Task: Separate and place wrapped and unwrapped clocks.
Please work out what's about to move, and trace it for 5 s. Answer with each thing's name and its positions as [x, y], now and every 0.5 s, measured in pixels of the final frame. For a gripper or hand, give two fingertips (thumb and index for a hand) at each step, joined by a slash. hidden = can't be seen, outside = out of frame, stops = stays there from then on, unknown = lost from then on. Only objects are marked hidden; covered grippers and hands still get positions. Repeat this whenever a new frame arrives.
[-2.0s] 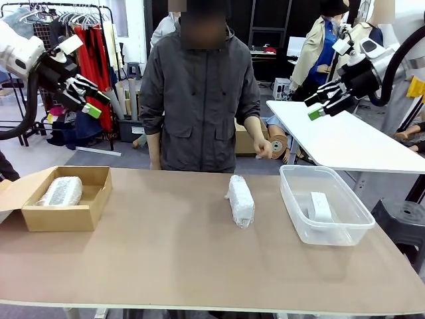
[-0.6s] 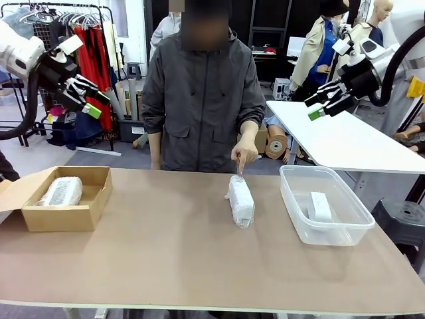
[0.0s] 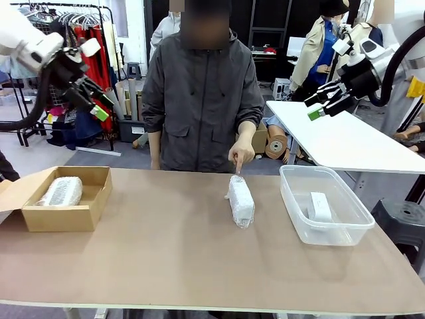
robot's left gripper: [106, 118]/[112, 106] [149, 131]/[148, 117] [166, 143]/[165, 127] [164, 142]/[162, 127] [178, 150]/[168, 137] [217, 156]/[198, 146] [232, 158]/[209, 150] [233, 158]/[211, 150] [242, 163]/[217, 157] [260, 171]/[232, 173] [261, 179]/[235, 181]

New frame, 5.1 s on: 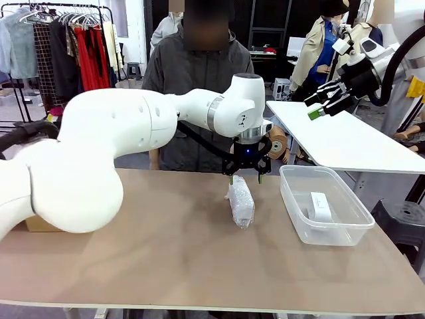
bubble-wrapped white clock: [241, 201] [241, 201] [241, 201] [241, 201] [240, 202] [239, 203] [235, 191] [223, 173] [211, 153] [203, 131] [199, 112]
hand on the left: [159, 174]/[154, 178] outside outside outside outside outside outside [166, 169]/[160, 172] [169, 170]/[163, 173] [175, 169]/[170, 171] [177, 169]/[173, 171]
robot's left gripper: [260, 182]/[233, 183] [256, 191]/[230, 190] [254, 196]/[229, 194] [252, 199]/[228, 195] [253, 200]/[229, 195] [247, 203]/[233, 200] [244, 192]/[230, 189] [234, 176]/[220, 170] [224, 156]/[209, 150] [216, 134]/[201, 128] [213, 111]/[197, 107]

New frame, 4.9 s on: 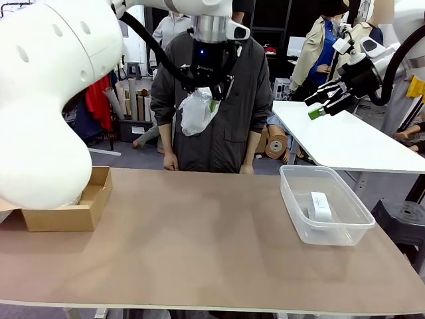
bubble-wrapped white clock: [199, 112] [200, 112] [200, 112] [187, 108] [166, 100] [144, 93] [125, 107] [107, 131] [88, 156] stops
hand on the left: [177, 169]/[172, 171] [180, 169]/[176, 171] [182, 169]/[178, 171] stops
robot's left gripper: [212, 113]/[196, 109] [214, 113]/[197, 108] [213, 113]/[197, 108] [213, 114]/[196, 109] [199, 110]/[182, 105] [167, 98]/[149, 93] [136, 110]/[116, 105] [110, 152]/[89, 147] [104, 155]/[84, 152] [101, 149]/[82, 146] [101, 151]/[83, 147]

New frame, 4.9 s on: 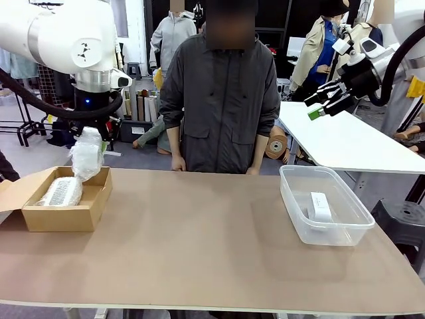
bubble-wrapped white clock: [88, 154] [85, 155] [88, 165] [89, 173] [86, 182] [83, 189] [84, 193] [85, 193] [86, 193] stops
robot's left gripper: [101, 151]/[82, 147] [99, 150]/[82, 147] [100, 160]/[85, 158] [101, 169]/[86, 166] [97, 180]/[82, 178] [94, 187]/[79, 185] [95, 193]/[80, 191] [95, 196]/[80, 194] [97, 195]/[75, 192] [100, 190]/[73, 187] [99, 179]/[71, 177]

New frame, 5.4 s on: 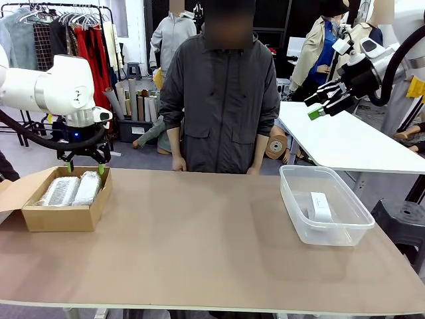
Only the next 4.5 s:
robot's left gripper: [99, 174]/[72, 171] [100, 174]/[72, 172] [100, 174]/[72, 172] [105, 164]/[84, 156] [118, 148]/[108, 137] [111, 136]/[112, 121] [112, 129]/[117, 115] [113, 122]/[119, 108] stops

